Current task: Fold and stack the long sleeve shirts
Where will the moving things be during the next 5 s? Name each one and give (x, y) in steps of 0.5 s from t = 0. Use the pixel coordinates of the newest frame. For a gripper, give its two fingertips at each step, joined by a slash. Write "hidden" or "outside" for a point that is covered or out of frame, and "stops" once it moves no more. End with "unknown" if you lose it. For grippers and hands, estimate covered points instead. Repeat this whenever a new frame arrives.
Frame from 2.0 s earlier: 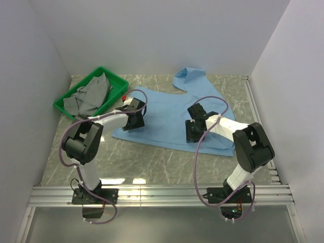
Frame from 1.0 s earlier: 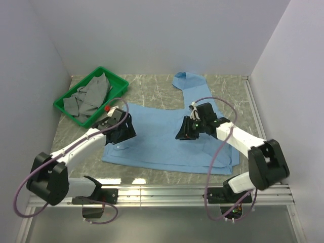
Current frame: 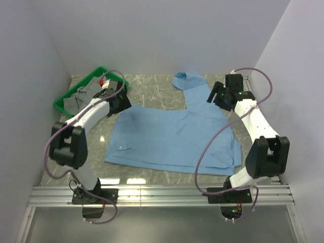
robot's left gripper: (112, 114)/(126, 108) (121, 106)/(131, 100) (125, 110)/(133, 103) (127, 109)/(130, 106) (128, 108)/(128, 108) (128, 108)/(128, 108) (128, 108)/(128, 108) (127, 108)/(127, 108) (125, 108)/(125, 108) (121, 109)/(121, 109) (118, 124)/(118, 124)
robot's right gripper: (208, 101)/(220, 106) (216, 105)/(227, 110) (215, 107)/(226, 112) (214, 107)/(224, 112) (212, 107)/(222, 110) (212, 109)/(221, 111) (214, 111)/(218, 112) (215, 111)/(215, 111) (218, 103)/(218, 103) (219, 109)/(219, 109) (217, 123)/(217, 123)

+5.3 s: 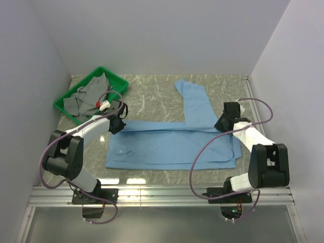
robot's left gripper: (119, 129)/(119, 129) (111, 138)/(117, 134) (113, 123)/(125, 116) (119, 135)/(129, 129) (112, 136)/(126, 129) (105, 124)/(121, 118) (102, 124)/(119, 119) stops
robot's right gripper: (218, 128)/(218, 128) (217, 130)/(222, 134) (221, 116)/(226, 120) (220, 125)/(222, 128) (224, 121)/(227, 125) (206, 96)/(216, 99) (203, 107)/(213, 108) (202, 107)/(208, 108) (203, 108)/(203, 108) (197, 106)/(197, 106) (192, 142)/(192, 142)

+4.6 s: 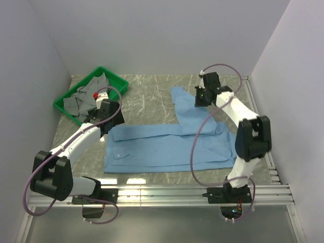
light blue long sleeve shirt: (175, 141) (173, 144) (173, 144) (173, 143) (173, 141) (174, 140) (173, 143) (171, 146) stops
robot's left gripper: (101, 124)/(118, 119) (101, 124)/(118, 119) (103, 124)/(119, 119) (103, 125)/(120, 119) (103, 125)/(120, 120) (103, 124)/(120, 119) (106, 119)/(123, 116) (118, 119)/(134, 119) (118, 124)/(134, 124) (118, 125)/(134, 124) (137, 139)/(151, 140)
robot's right gripper: (196, 106)/(196, 106) (192, 146)/(194, 146) (191, 111)/(202, 114) (186, 110)/(195, 112) (188, 114)/(188, 114) (183, 99)/(183, 99) (182, 144)/(182, 144) (180, 163)/(180, 163) (167, 154)/(167, 154) (165, 156)/(167, 152) (168, 161)/(173, 152)

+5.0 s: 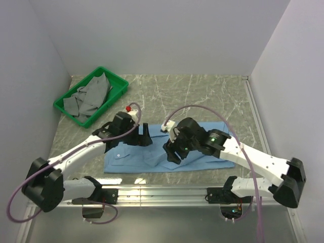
robot's left gripper: (138, 141)/(152, 142) (140, 145)/(155, 148) (142, 147)/(157, 150) (145, 145)/(156, 147) (145, 138)/(155, 140) (148, 145)/(155, 147) (151, 149)/(158, 151) (156, 147)/(156, 147) (147, 133)/(147, 133) (127, 126)/(127, 126) (119, 128)/(119, 128)
robot's right gripper: (168, 159)/(173, 150) (168, 149)/(176, 145) (178, 160)/(186, 157) (178, 161)/(186, 158) (179, 154)/(187, 152) (181, 150)/(190, 148) (182, 150)/(191, 148) (183, 149)/(191, 147) (186, 142)/(195, 141) (187, 139)/(196, 139) (188, 140)/(196, 140)

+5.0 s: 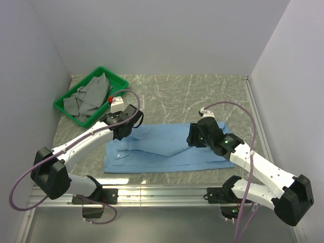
light blue long sleeve shirt: (171, 147) (171, 147) (171, 147) (171, 147) (171, 147) (171, 147) (170, 143) (170, 140) (169, 137) (169, 135) (169, 132)
robot's left gripper: (119, 128)/(119, 128) (111, 130)/(123, 127) (130, 124)/(143, 120) (171, 145)/(174, 146) (174, 157)/(175, 157) (169, 152)/(178, 156) (141, 127)/(156, 126) (121, 139)/(134, 135) (128, 147)/(141, 142) (125, 133)/(139, 129) (122, 138)/(132, 134)
robot's right gripper: (188, 140)/(196, 140) (187, 139)/(196, 140) (178, 134)/(184, 135) (175, 136)/(180, 139) (197, 132)/(200, 136) (221, 127)/(225, 132) (212, 139)/(220, 144) (209, 144)/(217, 150) (206, 110)/(211, 114) (204, 108)/(211, 113) (192, 128)/(196, 132)

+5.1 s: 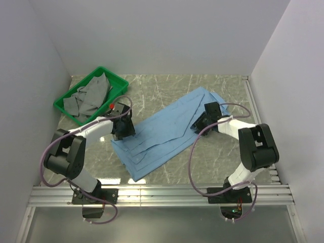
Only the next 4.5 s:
light blue long sleeve shirt: (169, 132) (164, 128) (165, 127) (165, 127) (166, 127) (169, 128) stops
robot's left gripper: (123, 139)/(133, 135) (130, 146)/(140, 142) (128, 143)/(141, 137) (124, 145)/(131, 142) (129, 151)/(135, 149) (138, 166)/(145, 164) (135, 150)/(149, 148) (132, 153)/(144, 150) (132, 165)/(143, 162) (139, 167)/(143, 166)
robot's right gripper: (192, 127)/(196, 131) (184, 107)/(188, 110) (187, 102)/(192, 105) (182, 128)/(186, 129) (180, 120)/(184, 121) (182, 116)/(186, 117) (182, 110)/(190, 112) (190, 144)/(197, 146) (190, 159)/(197, 161) (185, 163)/(190, 164)

